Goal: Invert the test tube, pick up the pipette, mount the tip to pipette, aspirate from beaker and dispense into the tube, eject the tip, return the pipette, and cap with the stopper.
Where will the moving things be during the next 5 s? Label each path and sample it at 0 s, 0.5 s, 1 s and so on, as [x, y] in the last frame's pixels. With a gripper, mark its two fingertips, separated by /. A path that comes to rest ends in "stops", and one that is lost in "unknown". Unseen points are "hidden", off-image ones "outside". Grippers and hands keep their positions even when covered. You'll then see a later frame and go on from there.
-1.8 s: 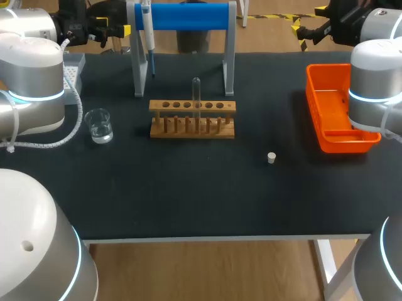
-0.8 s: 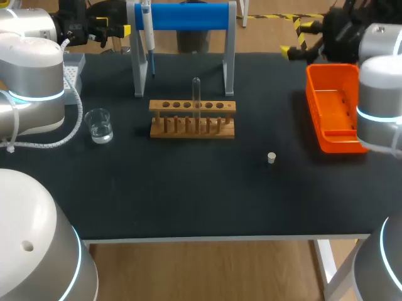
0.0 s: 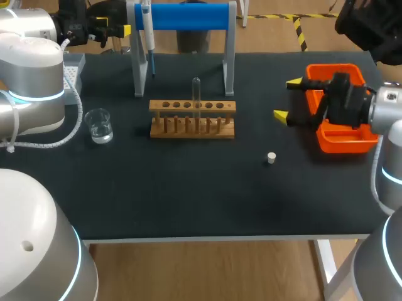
robot's left gripper: [108, 21]/[129, 27] [108, 21]/[129, 27] [132, 49]/[152, 61] [152, 85]/[174, 101] [147, 97]/[168, 115] [143, 99]/[162, 118] stops
robot's right gripper: [273, 111]/[283, 86] [274, 115]/[285, 89] [274, 115]/[285, 89] [274, 115]/[285, 89] [274, 115]/[285, 89] [274, 115]/[285, 89] [274, 115]/[285, 89] [255, 107]/[260, 81] [229, 98]/[230, 74] [213, 97]/[212, 74] [204, 98]/[200, 77]

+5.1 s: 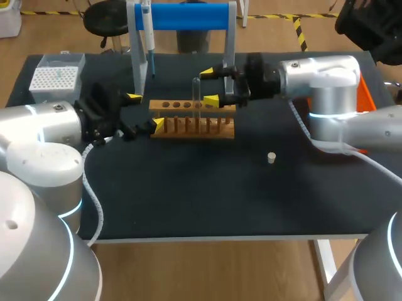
clear glass test tube: [197, 103] [197, 103] [197, 103] [197, 103] [196, 102] [196, 100] [196, 98] [197, 94] [196, 90] [197, 86] [208, 86]
robot's right gripper: [202, 99]/[198, 78] [195, 102]/[190, 81] [190, 102]/[186, 81] [187, 100]/[185, 85] [187, 94]/[186, 89] [187, 92]/[186, 87] [187, 89]/[186, 84] [188, 85]/[187, 80] [187, 79]/[186, 75] [188, 73]/[188, 68] [197, 69]/[196, 63]

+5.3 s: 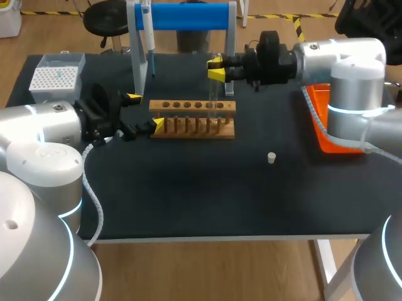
clear glass test tube: [214, 87] [218, 88] [220, 89] [218, 91] [219, 95] [224, 100] stops
robot's left gripper: [142, 99]/[162, 119] [142, 99]/[162, 119] [142, 99]/[162, 119] [142, 99]/[162, 119] [142, 99]/[162, 119] [142, 99]/[162, 119] [142, 99]/[162, 119] [142, 99]/[162, 119] [142, 99]/[162, 119] [142, 99]/[162, 119] [147, 88]/[166, 112]
robot's right gripper: [206, 72]/[205, 67] [212, 75]/[211, 70] [211, 76]/[210, 71] [207, 67]/[207, 66] [207, 70]/[207, 73] [215, 77]/[215, 82] [210, 84]/[210, 89] stops

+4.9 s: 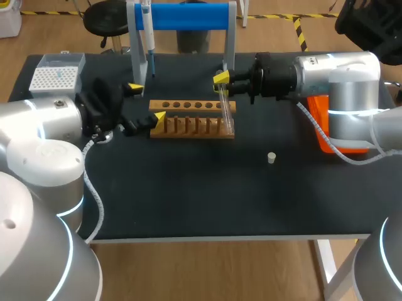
robot's left gripper: [144, 91]/[163, 113] [159, 85]/[172, 117] [159, 85]/[165, 120] [172, 83]/[175, 115] [185, 87]/[182, 113] [207, 99]/[203, 122] [220, 97]/[216, 120] [230, 94]/[227, 118] [233, 95]/[230, 116] [235, 98]/[233, 117] [238, 100]/[236, 115]

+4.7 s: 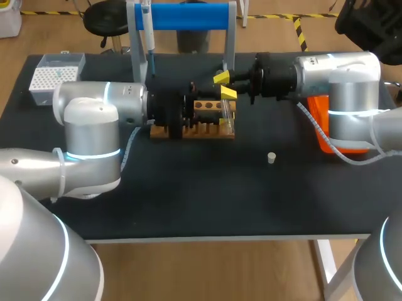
robot's right gripper: [212, 81]/[211, 87] [212, 81]/[211, 87] [212, 81]/[211, 87] [212, 81]/[211, 87] [212, 81]/[211, 86] [212, 78]/[212, 90] [212, 71]/[211, 96] [224, 71]/[223, 92] [254, 90]/[255, 96] [249, 109]/[254, 98] [243, 120]/[250, 102]

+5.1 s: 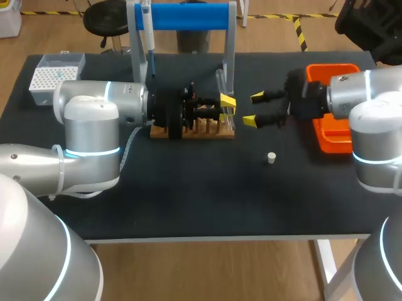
clear glass test tube: [225, 100] [225, 100] [225, 100] [225, 100] [225, 100] [225, 100] [225, 100] [225, 100] [222, 83] [217, 74] [204, 66]
robot's left gripper: [236, 106]/[235, 112] [236, 106]/[235, 112] [236, 106]/[235, 112] [236, 106]/[235, 112] [236, 106]/[235, 112] [236, 106]/[235, 112] [236, 106]/[235, 112] [236, 104]/[235, 110] [230, 77]/[231, 85] [231, 73]/[231, 81] [210, 50]/[211, 55]
robot's right gripper: [242, 120]/[249, 101] [235, 125]/[243, 104] [224, 126]/[233, 104] [219, 125]/[228, 103] [216, 124]/[225, 103] stops

